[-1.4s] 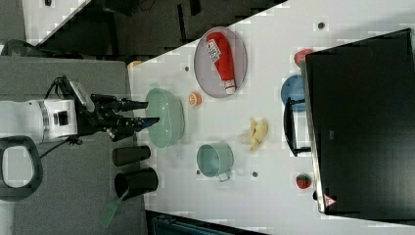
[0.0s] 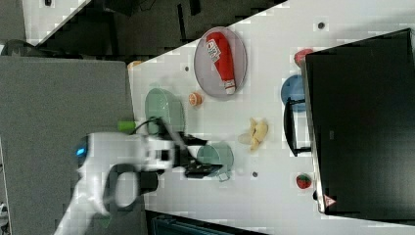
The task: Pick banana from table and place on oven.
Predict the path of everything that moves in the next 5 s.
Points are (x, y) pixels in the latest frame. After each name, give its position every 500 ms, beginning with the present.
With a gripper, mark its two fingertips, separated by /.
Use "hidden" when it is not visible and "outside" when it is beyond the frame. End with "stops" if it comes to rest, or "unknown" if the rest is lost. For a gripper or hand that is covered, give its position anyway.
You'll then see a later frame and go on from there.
peeled toy banana: (255, 134) (255, 134) (255, 134) (252, 131) (234, 124) (196, 126) (179, 134) (251, 137) (288, 127) (315, 115) (329, 108)
black two-finger gripper: (208, 142)/(223, 166) (226, 135)/(241, 156) (244, 129)/(259, 146) (246, 130)/(260, 140) (230, 127)/(243, 133) (191, 130)/(207, 137) (173, 140)/(193, 148) (243, 142)/(263, 153) (279, 133)/(299, 146) (307, 122)/(327, 135) (294, 122)/(317, 139)

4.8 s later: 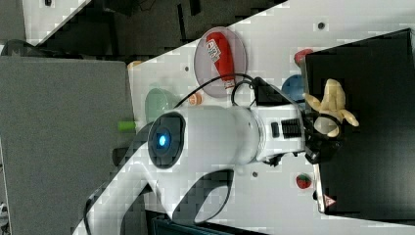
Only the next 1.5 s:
peeled toy banana: (331, 108) (325, 110) stops
black two-finger gripper: (324, 115)/(343, 129) (249, 132)/(279, 156) (187, 144)/(218, 171) (135, 151)/(158, 177)

